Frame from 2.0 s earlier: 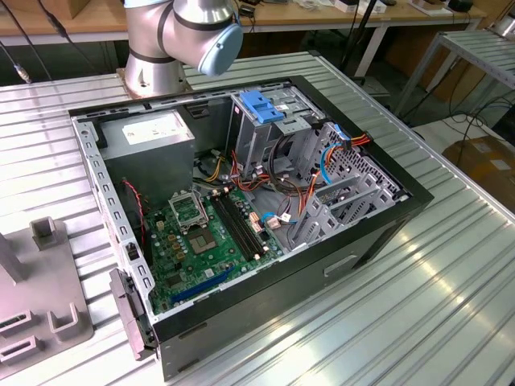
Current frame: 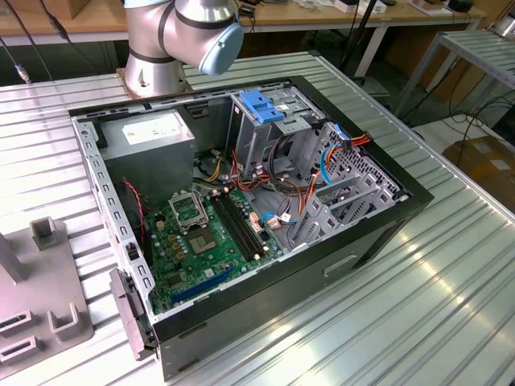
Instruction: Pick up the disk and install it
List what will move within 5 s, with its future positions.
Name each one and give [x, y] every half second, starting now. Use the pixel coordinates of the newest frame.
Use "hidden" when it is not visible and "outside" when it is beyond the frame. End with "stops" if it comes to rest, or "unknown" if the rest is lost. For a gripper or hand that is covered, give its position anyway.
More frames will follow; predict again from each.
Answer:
hard disk in blue caddy: hidden hidden hidden hidden hidden [2, 126] [3, 121] [5, 116] [7, 110] [8, 104] [10, 99]

